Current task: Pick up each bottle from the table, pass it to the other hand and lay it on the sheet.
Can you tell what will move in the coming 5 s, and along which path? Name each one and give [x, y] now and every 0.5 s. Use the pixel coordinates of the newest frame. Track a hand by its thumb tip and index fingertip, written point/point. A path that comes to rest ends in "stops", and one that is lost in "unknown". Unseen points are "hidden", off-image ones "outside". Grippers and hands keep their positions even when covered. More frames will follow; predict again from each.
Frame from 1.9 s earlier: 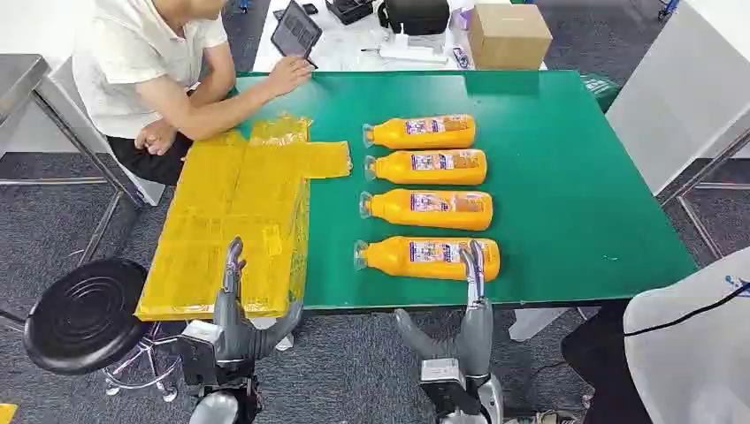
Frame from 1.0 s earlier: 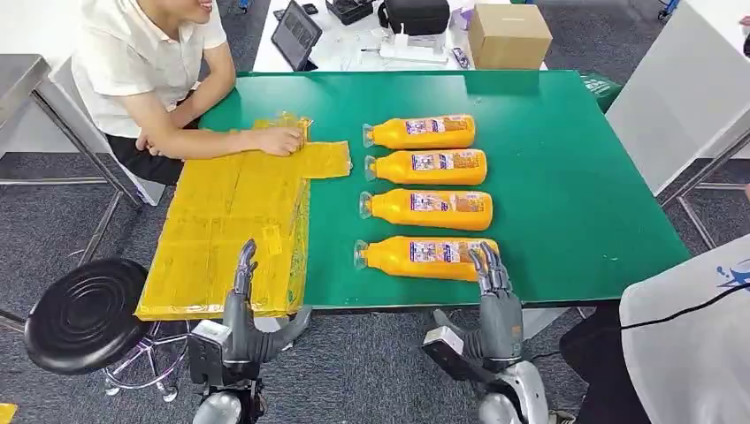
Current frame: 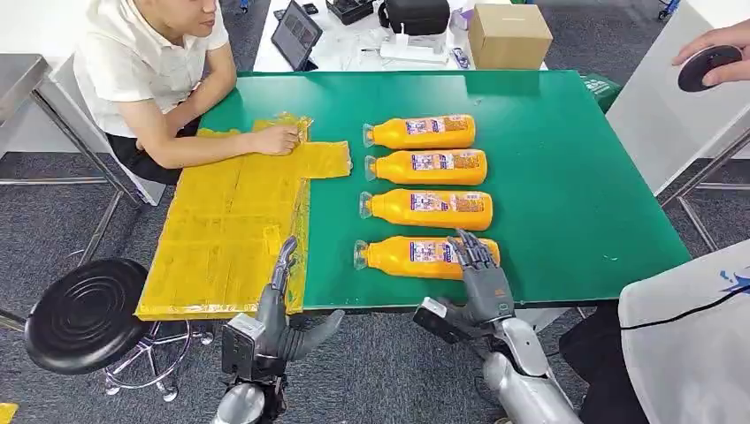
orange detergent bottle: [430, 258] [430, 258] [430, 258] [430, 256] [427, 247] [422, 248] [402, 250] [382, 256] [345, 267] [324, 276] [308, 276]
left robot hand: [341, 312]/[293, 238] [343, 310]/[295, 237] [344, 309]/[297, 235] [346, 308]/[299, 234] [346, 307]/[300, 233] [342, 307]/[297, 234] [328, 302]/[285, 241] [331, 309]/[295, 245] [332, 298]/[299, 242] [332, 289]/[308, 235] [323, 282]/[300, 231]
right robot hand: [431, 300]/[450, 238] [435, 292]/[453, 232] [440, 285]/[457, 227] [443, 279]/[458, 224] [445, 278]/[453, 231] [442, 281]/[449, 233] [423, 291]/[432, 244] [403, 299]/[414, 249] [371, 309]/[380, 254] [352, 319]/[359, 262] [352, 330]/[365, 265]
standing person's right hand: [703, 81]/[674, 62] [684, 86]/[660, 66] [665, 91]/[646, 70] [651, 96]/[635, 75] [658, 95]/[637, 82] [695, 63]/[660, 71] [736, 54]/[690, 79] [738, 103]/[698, 111] [741, 133]/[704, 136] [745, 149]/[719, 145] outside
standing person's left hand: outside outside outside outside [747, 179]/[739, 172] [738, 171]/[718, 184] outside [748, 173]/[742, 162] outside outside outside

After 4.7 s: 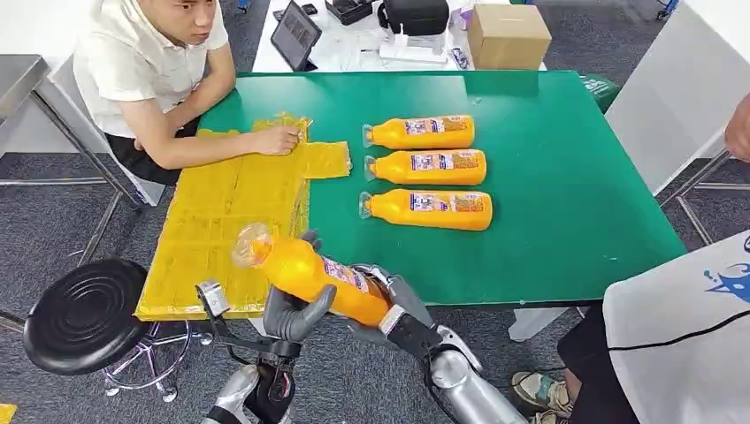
orange detergent bottle: [320, 279] [300, 273] [279, 268] [267, 262] [267, 256] [267, 249] [274, 254] stops
left robot hand: [332, 287]/[313, 232] [317, 279]/[292, 231] [303, 272]/[271, 229] [294, 265]/[263, 227] [293, 262]/[277, 225] [293, 258]/[291, 223] [305, 262]/[305, 227] [312, 262]/[309, 220] [319, 261]/[314, 218] [327, 261]/[307, 201] [315, 249]/[282, 195]
right robot hand: [349, 323]/[355, 266] [354, 335]/[372, 265] [359, 346]/[389, 263] [364, 351]/[398, 260] [370, 347]/[393, 255] [376, 343]/[388, 249] [352, 346]/[357, 257] [349, 346]/[354, 258] [347, 347]/[352, 259] [344, 359]/[349, 263] [350, 366]/[357, 269]
standing person's left hand: outside outside outside [716, 80]/[696, 92] [648, 97]/[629, 112] [580, 115]/[561, 132] [581, 123]/[564, 143] [600, 84]/[581, 108] [676, 37]/[616, 69] [713, 25]/[647, 67] [739, 70]/[711, 109]

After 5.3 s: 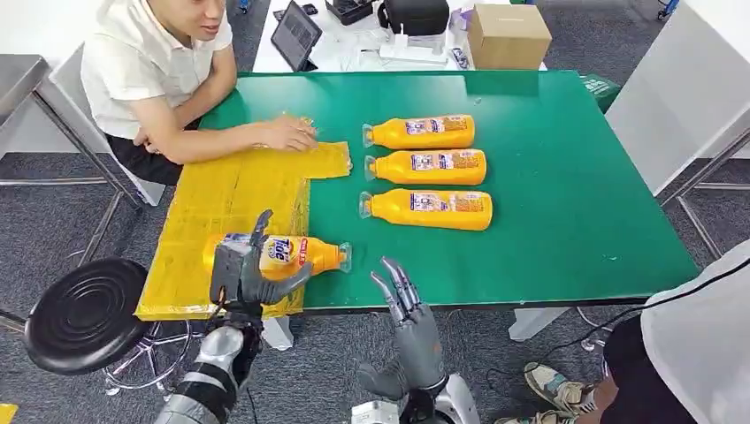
orange detergent bottle: [274, 255] [274, 255] [274, 255] [274, 255] [267, 176] [265, 140] [265, 124] stops
orange detergent bottle: [429, 210] [442, 211] [443, 251] [446, 259] [447, 255] [448, 249] [447, 244] [444, 240] [426, 242] [398, 244] [361, 255]
left robot hand: [309, 266]/[270, 211] [280, 273]/[230, 223] [270, 275]/[212, 224] [273, 275]/[213, 222] [277, 276]/[219, 221] [285, 279]/[230, 223] [292, 282]/[241, 225] [294, 282]/[243, 224] [304, 297]/[262, 238] [319, 311]/[284, 258] [329, 308]/[294, 256]
right robot hand: [360, 368]/[373, 274] [396, 341]/[428, 258] [438, 302]/[466, 237] [453, 287]/[476, 228] [463, 280]/[484, 223] [468, 275]/[488, 223] [471, 272]/[488, 224] [473, 273]/[485, 227] [458, 279]/[469, 233] [438, 285]/[444, 232] [399, 292]/[408, 238]
seated person's right hand: [312, 129]/[318, 143] [384, 192]/[381, 214] [390, 227]/[384, 250] [340, 231]/[336, 266] [309, 162]/[313, 185] [295, 143]/[301, 158] [286, 142]/[291, 151] stops
seated person's left hand: [139, 134]/[135, 144] [159, 139]/[154, 152] [158, 139]/[154, 152] [159, 140]/[154, 154] [159, 147]/[156, 157] outside outside outside outside outside outside
standing person's right hand: outside [742, 23]/[711, 21] [693, 41]/[666, 21] [664, 35]/[643, 14] [657, 35]/[639, 15] [649, 43]/[634, 24] [647, 47]/[634, 29] [676, 29]/[654, 19] [726, 11]/[696, 26] [743, 30]/[722, 45] [730, 78]/[708, 94]

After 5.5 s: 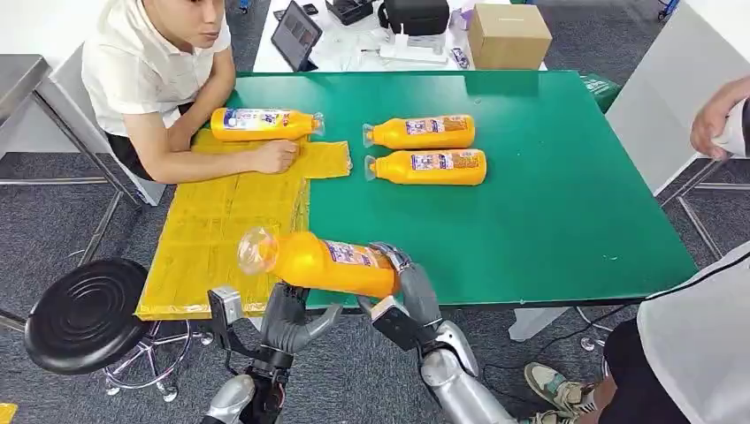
orange detergent bottle: [325, 265] [315, 268] [308, 270] [306, 268] [304, 265] [298, 258] [288, 249] [279, 240] [272, 247] stops
left robot hand: [339, 306]/[304, 254] [332, 297]/[301, 240] [326, 290]/[299, 230] [325, 286]/[296, 230] [325, 281]/[292, 230] [316, 272]/[290, 226] [302, 260]/[290, 219] [288, 248]/[291, 212] [293, 254]/[291, 220] [299, 256]/[295, 219] [317, 254]/[314, 210]
right robot hand: [360, 300]/[371, 244] [343, 304]/[358, 252] [333, 307]/[347, 259] [328, 312]/[337, 260] [321, 322]/[336, 257] [326, 331]/[342, 257] [337, 335]/[348, 263] [348, 340]/[354, 268] [341, 341]/[347, 268] [337, 343]/[342, 270] [335, 344]/[341, 273]
standing person's right hand: [717, 126]/[695, 143] [722, 145]/[697, 158] [730, 153]/[704, 164] [742, 151]/[717, 160] [746, 147]/[723, 153] outside outside outside outside outside [734, 139]/[712, 154]
standing person's left hand: outside outside outside outside outside outside outside [621, 105]/[598, 134] [603, 112]/[582, 140] [618, 95]/[597, 124] [686, 43]/[664, 71]

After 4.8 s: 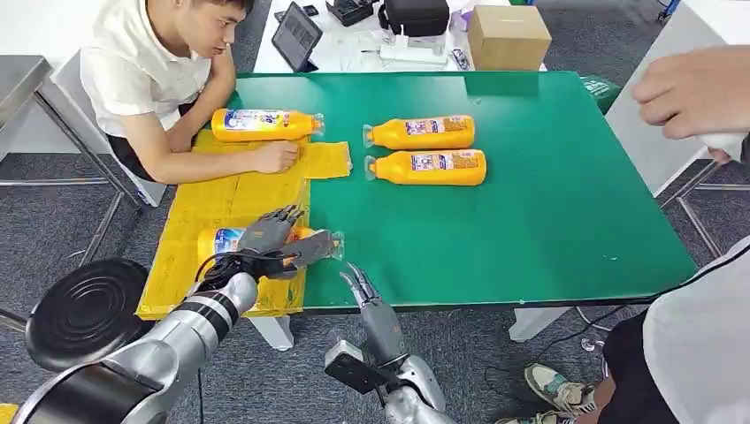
orange detergent bottle: [268, 248] [278, 245] [279, 246] [279, 246] [279, 246] [273, 231] [259, 194] [259, 160] [259, 149] stops
orange detergent bottle: [428, 167] [428, 167] [428, 167] [429, 194] [430, 227] [431, 247] [431, 247] [430, 247] [428, 244] [427, 241] [414, 239]
left robot hand: [305, 253]/[302, 210] [338, 253]/[334, 208] [348, 249]/[346, 197] [318, 265]/[297, 210] [279, 286]/[235, 229] [260, 298]/[203, 239] [272, 297]/[215, 235] [285, 293]/[231, 230] [293, 288]/[242, 227] [295, 287]/[245, 226] [297, 289]/[251, 229]
right robot hand: [335, 344]/[341, 273] [335, 344]/[341, 274] [335, 346]/[341, 275] [362, 335]/[378, 267] [395, 321]/[424, 256] [427, 305]/[461, 242] [456, 284]/[481, 224] [453, 281]/[469, 221] [447, 269]/[462, 214] [446, 264]/[460, 216] [434, 267]/[446, 220]
seated person's right hand: [293, 144]/[298, 151] [292, 144]/[297, 151] [344, 145]/[351, 154] [349, 173]/[349, 188] [339, 207]/[330, 230] [318, 216]/[309, 242] [282, 187]/[284, 210] [282, 149]/[289, 168] [300, 174]/[306, 185] [305, 182]/[310, 190] [306, 182]/[310, 190]
standing person's right hand: [736, 141]/[712, 155] [735, 133]/[713, 154] outside outside outside outside [671, 54]/[637, 35] [659, 63]/[627, 44] [644, 67]/[618, 48] [629, 82]/[611, 61] [652, 94]/[635, 76]
standing person's left hand: [656, 64]/[634, 94] [725, 24]/[701, 53] outside outside outside outside outside outside outside outside outside

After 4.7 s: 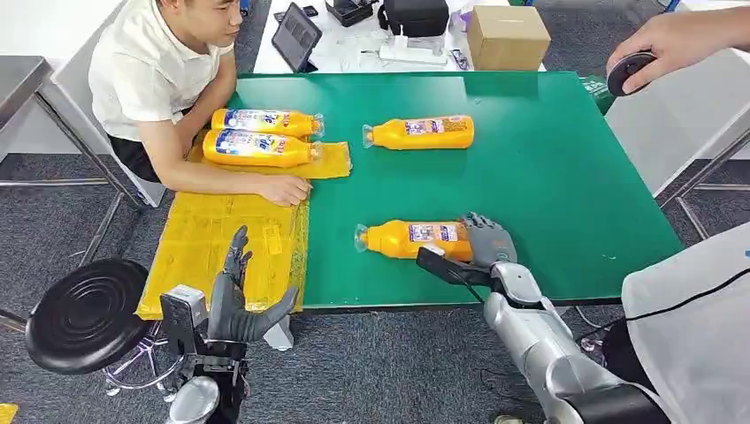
orange detergent bottle: [427, 240] [405, 238] [383, 236] [348, 243] [318, 255] [296, 255] [289, 244] [278, 239] [262, 231] [264, 227] [267, 222]
left robot hand: [295, 287]/[246, 226] [298, 291]/[255, 231] [301, 295]/[263, 236] [313, 299]/[279, 238] [320, 297]/[285, 241] [323, 284]/[285, 234] [321, 268]/[281, 223] [307, 260]/[266, 219] [284, 246]/[249, 212] [282, 239]/[262, 206] [279, 232]/[275, 199]
right robot hand: [446, 264]/[459, 218] [426, 270]/[438, 222] [405, 276]/[416, 226] [374, 286]/[383, 233] [344, 296]/[357, 244] [322, 300]/[336, 248] [313, 298]/[329, 246] [315, 306]/[327, 251] [323, 316]/[325, 256] [327, 316]/[330, 257] [331, 316]/[334, 257]
standing person's right hand: [623, 89]/[608, 67] [670, 98]/[653, 83] [717, 106]/[698, 98] [747, 131]/[728, 128] [748, 155]/[737, 150] [748, 176]/[741, 169] [748, 184]/[737, 173] [748, 160]/[737, 149] [748, 129]/[744, 117] outside outside

